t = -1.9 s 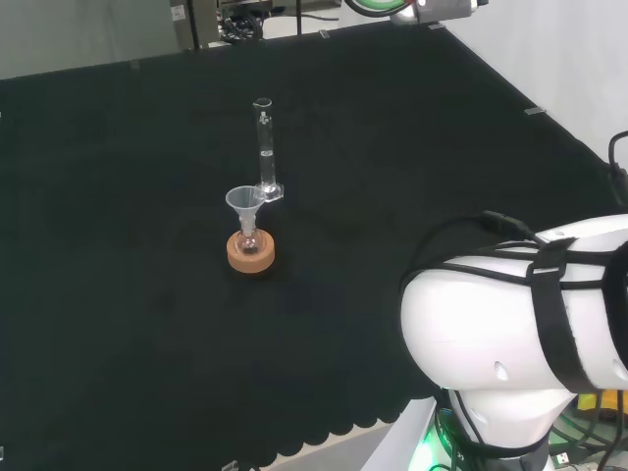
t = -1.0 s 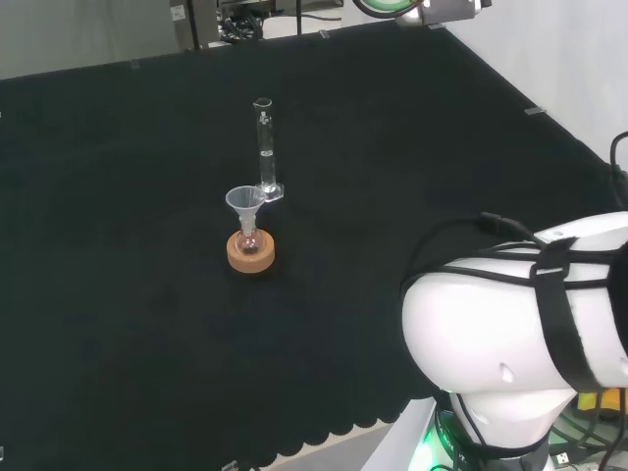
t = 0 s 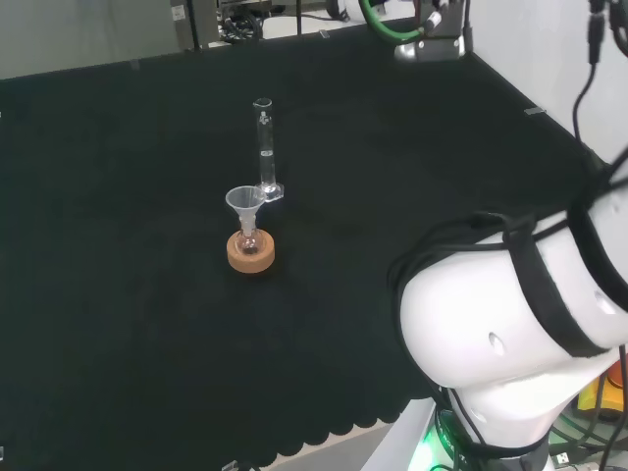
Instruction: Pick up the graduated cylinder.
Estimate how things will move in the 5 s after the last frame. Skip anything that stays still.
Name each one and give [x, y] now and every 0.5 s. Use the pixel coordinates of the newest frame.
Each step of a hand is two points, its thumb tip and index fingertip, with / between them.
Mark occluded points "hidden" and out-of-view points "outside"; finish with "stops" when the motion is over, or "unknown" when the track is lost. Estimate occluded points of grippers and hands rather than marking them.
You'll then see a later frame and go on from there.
white and black robot hand: outside [319, 45]/[331, 14] [313, 69]/[325, 32] [340, 40]/[349, 11] [321, 78]/[325, 45] [289, 130]/[288, 91] [285, 140]/[284, 99] [277, 149]/[273, 106] [269, 154]/[262, 112] [263, 157]/[256, 117] [259, 159]/[253, 122]

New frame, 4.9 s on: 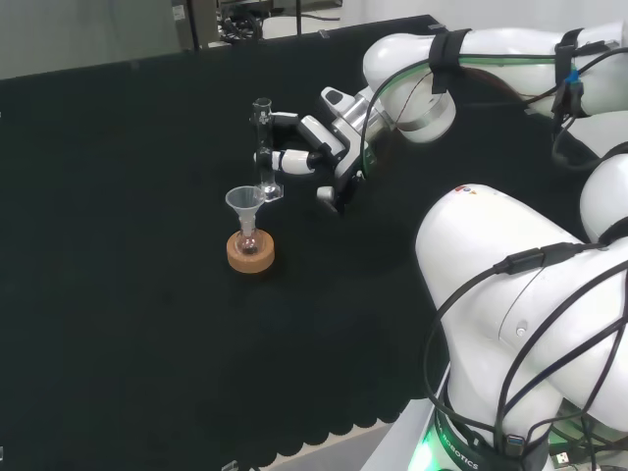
glass graduated cylinder: [266, 150] [266, 150] [266, 150] [266, 150] [266, 150] [266, 150] [268, 147] [273, 143] [278, 138] [285, 130] [295, 128]
white and black robot hand: [259, 158]/[253, 121] [258, 161]/[252, 126] [259, 160]/[254, 123] [260, 160]/[255, 121] [258, 162]/[253, 126] [258, 159]/[253, 131] [260, 156]/[254, 134] [264, 151]/[260, 130] [270, 146]/[265, 126] [278, 139]/[272, 118] [288, 138]/[282, 116]

